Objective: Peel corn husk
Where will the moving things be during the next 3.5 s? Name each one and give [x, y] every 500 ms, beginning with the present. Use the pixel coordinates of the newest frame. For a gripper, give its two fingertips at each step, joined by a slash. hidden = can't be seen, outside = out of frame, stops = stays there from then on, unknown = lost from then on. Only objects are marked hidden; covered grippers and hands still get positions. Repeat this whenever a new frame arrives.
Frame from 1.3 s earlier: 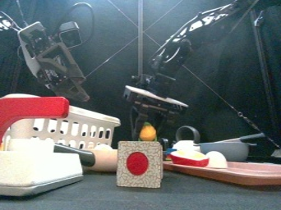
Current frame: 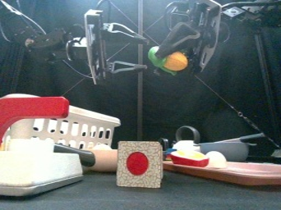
toy corn cob with green husk: [173, 62] [170, 61] [172, 62] [174, 63] [176, 63] [181, 62] [187, 61] [191, 61]
green husk end cap: [157, 56] [157, 55] [159, 58] [161, 59] [163, 60] [162, 62] [149, 89] [129, 132]
left gripper: [148, 41]/[147, 67] [159, 39]/[157, 66] [164, 43]/[162, 67] [164, 45]/[161, 65] [164, 48]/[160, 63] [162, 54]/[158, 65] [158, 63]/[156, 70] [154, 72]/[153, 76]
right gripper: [156, 56]/[155, 72] [155, 55]/[156, 71] [157, 57]/[157, 73] [157, 58]/[158, 74] [157, 59]/[158, 75] [159, 63]/[161, 77] [161, 66]/[164, 79] [164, 65]/[167, 78]

